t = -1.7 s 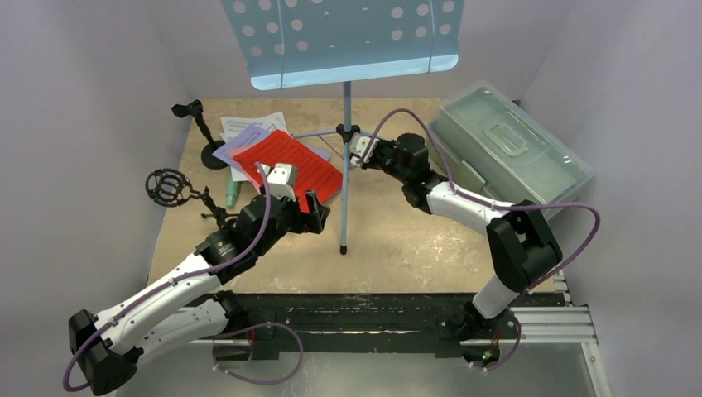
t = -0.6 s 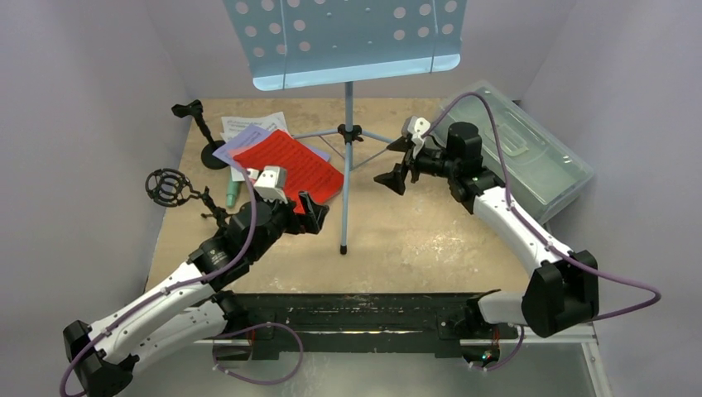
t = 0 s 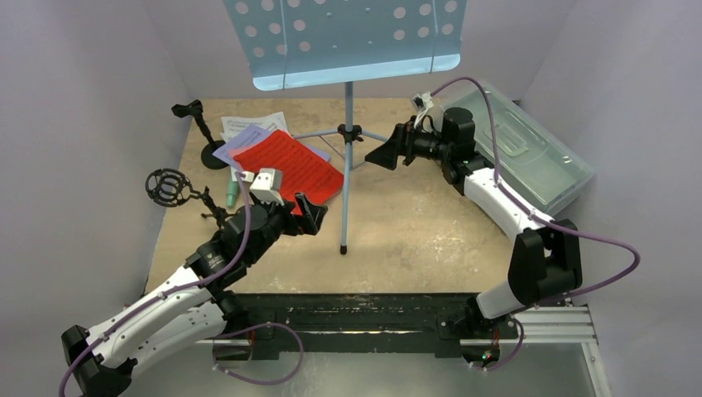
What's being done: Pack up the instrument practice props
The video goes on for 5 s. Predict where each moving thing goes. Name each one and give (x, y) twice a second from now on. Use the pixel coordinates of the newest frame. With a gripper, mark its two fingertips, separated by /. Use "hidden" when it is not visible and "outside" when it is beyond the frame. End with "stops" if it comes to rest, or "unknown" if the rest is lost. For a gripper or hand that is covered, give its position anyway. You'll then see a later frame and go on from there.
robot's right gripper: (365, 156)/(379, 148) (363, 155)/(376, 151) (360, 147)/(376, 137) (352, 143)/(370, 134) (354, 146)/(368, 149) (359, 149)/(372, 154) (359, 148)/(370, 154) (360, 150)/(370, 157) (356, 142)/(365, 152) (356, 131)/(363, 141) (358, 136)/(360, 139)

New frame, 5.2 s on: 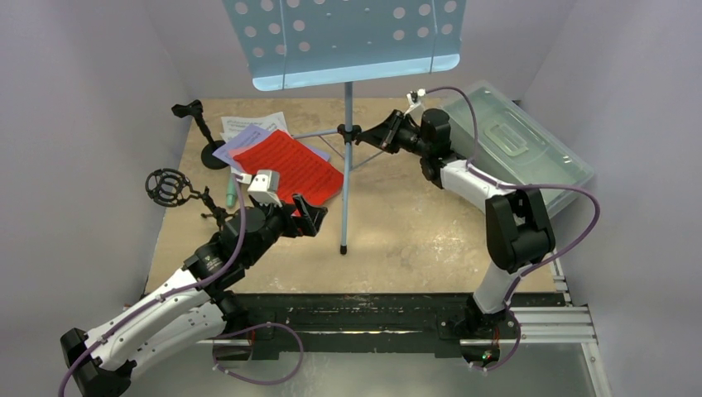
light blue music stand: (348, 80) (345, 82) (346, 84) (346, 84) (346, 84) (346, 84) (346, 84) (346, 84) (352, 84) (359, 84) (363, 85)
robot's left gripper: (296, 205)/(325, 208) (294, 206)/(324, 209) (296, 204)/(326, 210) (317, 186)/(346, 203) (327, 155)/(356, 172) (334, 114)/(361, 128) (334, 106)/(357, 118) (325, 135)/(350, 145) (343, 161)/(351, 163) (348, 154)/(352, 155) (352, 144)/(356, 145)
robot's right gripper: (358, 136)/(360, 137) (352, 140)/(354, 138) (356, 155)/(370, 125) (364, 190)/(374, 157) (383, 217)/(391, 184) (383, 216)/(391, 183) (384, 221)/(390, 189) (385, 222)/(391, 190) (385, 222)/(391, 191) (385, 221)/(392, 190) (392, 192)/(405, 161)

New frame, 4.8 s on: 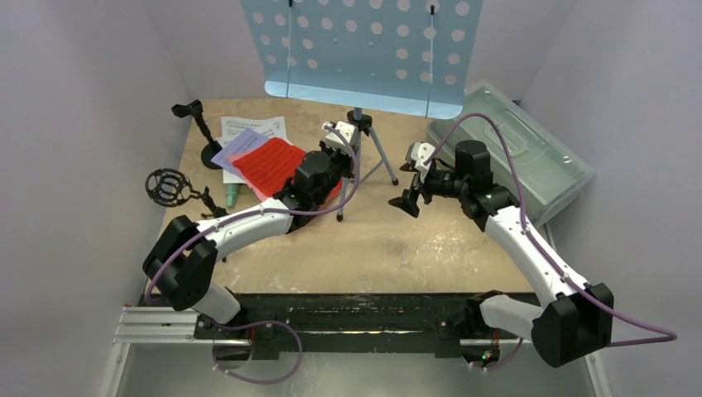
light blue music stand: (363, 84) (362, 85) (358, 86) (357, 89) (364, 92) (366, 92) (376, 92) (352, 96) (346, 115) (343, 131) (345, 140)
robot's left gripper: (353, 143)/(357, 144) (354, 143)/(358, 144) (355, 144)/(358, 146) (358, 145)/(362, 147) (335, 140)/(358, 155) (346, 114)/(372, 128) (371, 105)/(375, 106) (368, 108)/(373, 108) (366, 142)/(372, 141) (355, 156)/(361, 153) (360, 155)/(365, 152)
robot's right gripper: (389, 201)/(400, 169) (385, 188)/(399, 158) (365, 172)/(378, 145) (369, 148)/(370, 146) (369, 153)/(370, 151) (369, 154)/(370, 151) (372, 155)/(373, 152) (393, 165)/(395, 163) (399, 193)/(401, 191) stops

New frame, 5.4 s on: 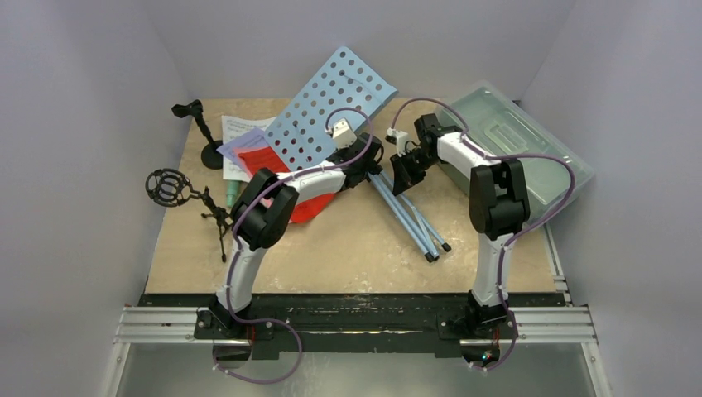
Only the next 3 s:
red sheet of music: (291, 181) (291, 184) (294, 190) (297, 191) stops
robot's left gripper: (360, 160)/(364, 157) (357, 164)/(367, 159) (356, 167)/(368, 162) (329, 149)/(356, 155) (268, 138)/(304, 146) (273, 143)/(308, 152) (274, 146)/(308, 155)
robot's right gripper: (395, 193)/(398, 192) (396, 192)/(406, 185) (400, 197)/(409, 189) (419, 165)/(445, 139) (450, 143)/(489, 119) (473, 143)/(518, 129) (472, 153)/(517, 139)

